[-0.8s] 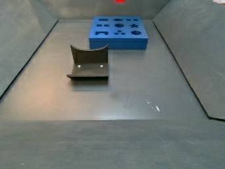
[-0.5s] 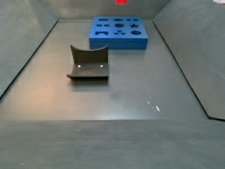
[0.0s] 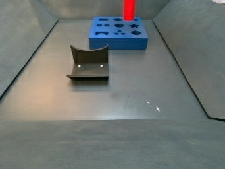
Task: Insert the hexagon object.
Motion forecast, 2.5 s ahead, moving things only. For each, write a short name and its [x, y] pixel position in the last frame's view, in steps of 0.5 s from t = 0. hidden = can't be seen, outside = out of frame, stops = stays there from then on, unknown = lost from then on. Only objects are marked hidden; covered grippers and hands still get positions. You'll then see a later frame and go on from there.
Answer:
red hexagon peg: [129, 10] [136, 14] [137, 15] [137, 16] [138, 16] [140, 17]

